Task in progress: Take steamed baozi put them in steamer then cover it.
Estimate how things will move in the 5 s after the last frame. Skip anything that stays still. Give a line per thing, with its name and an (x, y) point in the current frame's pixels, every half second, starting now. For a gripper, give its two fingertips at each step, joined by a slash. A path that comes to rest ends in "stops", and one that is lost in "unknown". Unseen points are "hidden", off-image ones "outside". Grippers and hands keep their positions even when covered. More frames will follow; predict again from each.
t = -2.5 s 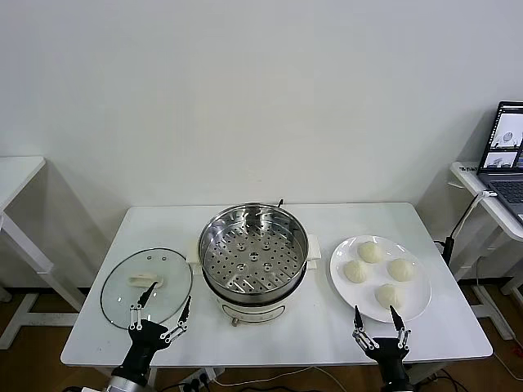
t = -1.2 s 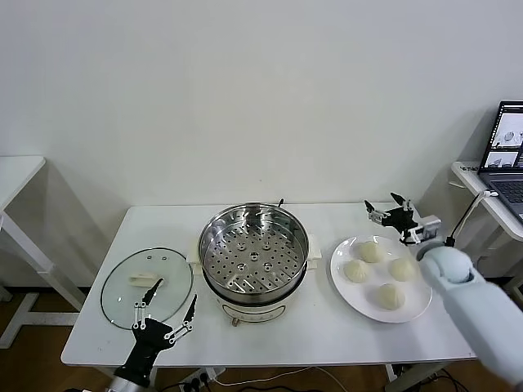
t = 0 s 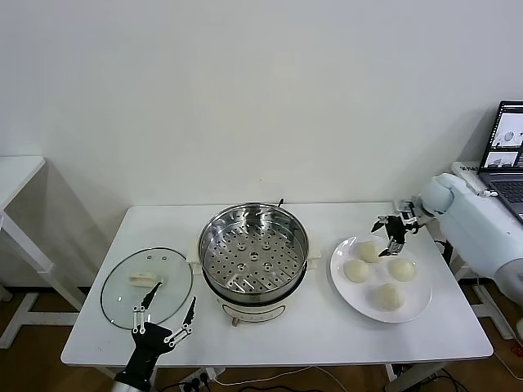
white baozi: (370, 252) (370, 252) (370, 250) (352, 214) (320, 220) (288, 227) (256, 234) stops
robot's left gripper: (158, 283)/(195, 297) (157, 284)/(194, 299) (156, 282)/(192, 297) (155, 280)/(192, 294) (152, 280)/(190, 294) (148, 278)/(186, 291) (144, 278)/(183, 290) (142, 276)/(181, 287) (147, 275)/(186, 287) (150, 275)/(189, 288) (153, 278)/(191, 291)
robot's right gripper: (374, 233)/(381, 258) (371, 240)/(379, 264) (370, 236)/(378, 256) (334, 196)/(349, 214) (279, 200)/(303, 209) (256, 224)/(280, 227) (246, 233)/(270, 234) (246, 227)/(276, 231) (321, 204)/(343, 227) (366, 241)/(378, 267) (363, 253)/(370, 279)

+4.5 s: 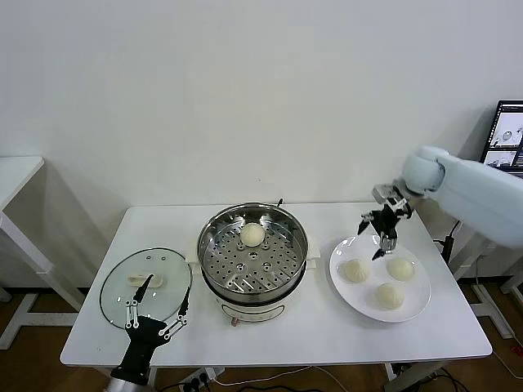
white baozi: (356, 271) (356, 271) (356, 270) (351, 263) (316, 224) (271, 220) (239, 240) (228, 253) stops
robot's right gripper: (366, 241)/(378, 267) (363, 253)/(370, 279) (356, 260)/(362, 283) (354, 249)/(360, 269) (314, 202)/(324, 222) (261, 215)/(272, 235) (232, 235)/(243, 254) (223, 244)/(235, 266) (222, 237)/(236, 263) (289, 211)/(304, 239) (372, 246)/(387, 275)

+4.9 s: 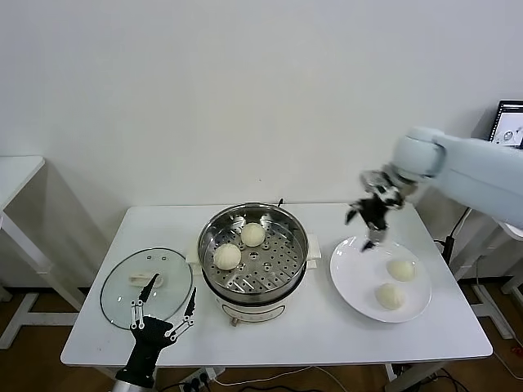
white baozi: (390, 296) (390, 296) (390, 296) (388, 294) (355, 239) (285, 229) (265, 259) (260, 274) (258, 278) stops
robot's right gripper: (362, 235)/(376, 263) (389, 274)/(402, 302) (388, 281)/(400, 309) (386, 281)/(395, 303) (343, 226)/(359, 247) (272, 227)/(299, 236) (252, 262)/(280, 259) (248, 280)/(275, 272) (245, 279)/(277, 269) (289, 211)/(319, 228) (383, 216)/(396, 243)

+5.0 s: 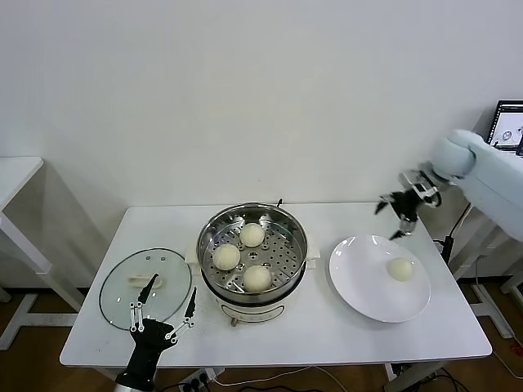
white baozi: (401, 269) (401, 269) (401, 269) (400, 268) (376, 233) (329, 219) (287, 231) (280, 247) (281, 252) stops
robot's left gripper: (155, 274)/(196, 288) (153, 276)/(193, 289) (154, 278)/(194, 291) (153, 277)/(194, 290) (155, 273)/(195, 286) (155, 271)/(196, 283) (151, 269)/(192, 282) (149, 269)/(191, 281) (148, 268)/(190, 280) (142, 265)/(184, 277) (127, 255)/(169, 265)
robot's right gripper: (383, 216)/(396, 243) (408, 248)/(416, 274) (403, 255)/(409, 280) (401, 260)/(405, 278) (386, 228)/(393, 247) (323, 205)/(333, 225) (283, 224)/(293, 244) (278, 239)/(289, 258) (277, 239)/(291, 262) (264, 223)/(279, 250) (264, 137)/(255, 171)

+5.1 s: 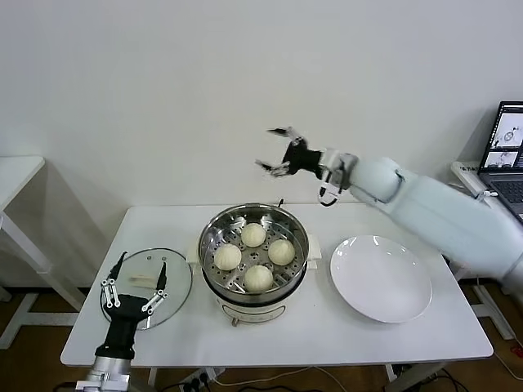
glass lid with white handle: (146, 288) (146, 288) (146, 288) (146, 288) (146, 288) (146, 288) (146, 288) (147, 286) (145, 285) (132, 262) (161, 229)
robot's left gripper: (125, 253)/(166, 264) (117, 249)/(149, 264) (130, 270)/(146, 286) (139, 274)/(148, 290) (140, 268)/(147, 284) (141, 262)/(147, 278) (140, 257)/(147, 273) (143, 257)/(148, 270) (147, 261)/(148, 265) (123, 239)/(124, 242) (146, 200)/(149, 202)
robot's right gripper: (275, 129)/(261, 161) (362, 158)/(332, 170) (386, 216)/(355, 220) (386, 237)/(355, 239) (384, 242)/(354, 245) (383, 245)/(353, 248) (383, 245)/(352, 249) (384, 244)/(353, 247) stops

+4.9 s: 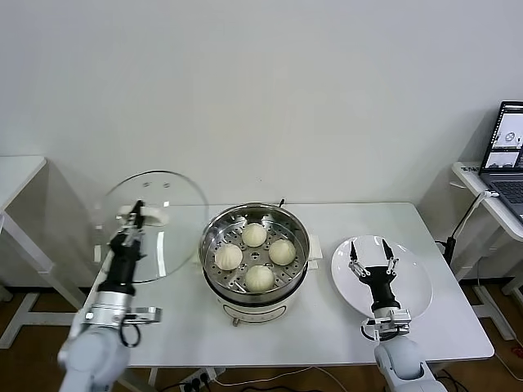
glass lid with white handle: (150, 227) (227, 238) (249, 245) (253, 247) stops
robot's left gripper: (135, 201)/(137, 204) (216, 207)/(218, 210) (246, 213)/(247, 216) (254, 216)/(255, 219) (255, 218)/(255, 221) (254, 219)/(255, 225) (252, 215)/(254, 235) (203, 213)/(219, 236) (126, 219)/(163, 232) (115, 238)/(152, 245) (116, 242)/(152, 249)
robot's right gripper: (385, 241)/(354, 243) (390, 242)/(358, 244) (389, 244)/(358, 245) (389, 245)/(358, 246) (388, 244)/(357, 246) (387, 244)/(356, 246) (386, 244)/(355, 246) (388, 247)/(357, 249) (388, 255)/(357, 255) (389, 260)/(358, 260) (387, 263)/(357, 263)

